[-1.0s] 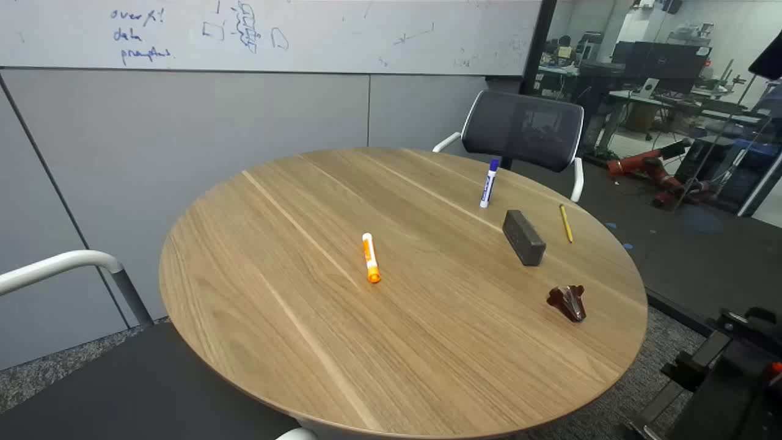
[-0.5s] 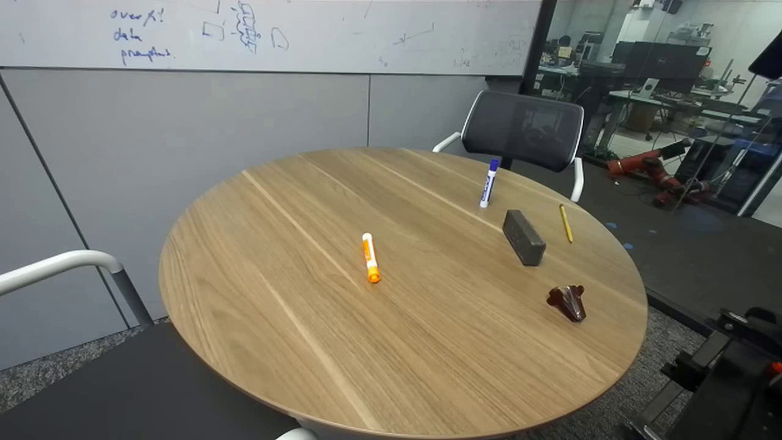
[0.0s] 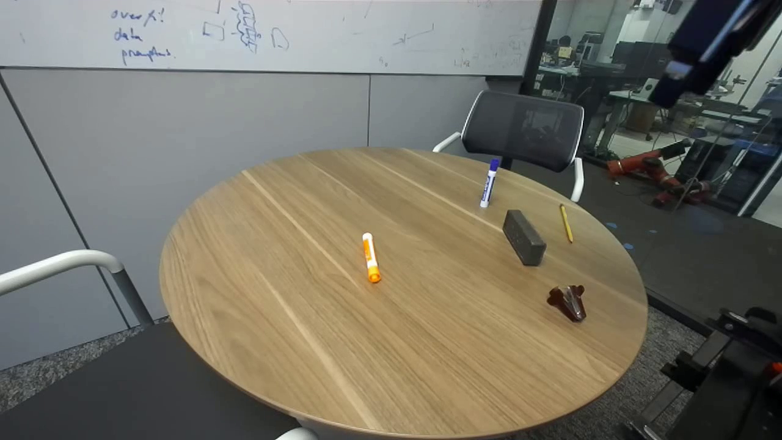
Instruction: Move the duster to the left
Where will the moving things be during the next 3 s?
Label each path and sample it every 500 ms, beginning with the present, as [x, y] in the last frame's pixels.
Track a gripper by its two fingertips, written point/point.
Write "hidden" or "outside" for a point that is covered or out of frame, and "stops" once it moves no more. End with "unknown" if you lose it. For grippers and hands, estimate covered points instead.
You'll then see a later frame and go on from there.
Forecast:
dark grey duster: [524, 237] [524, 237] [524, 237] [524, 237] [518, 239] [496, 245] [475, 252]
robot gripper: [657, 105]/[694, 93] [587, 149]/[629, 137] [561, 184]/[604, 174] [525, 212]/[569, 205] [496, 237]/[538, 231] [485, 252]/[517, 241] [474, 267]/[495, 252]

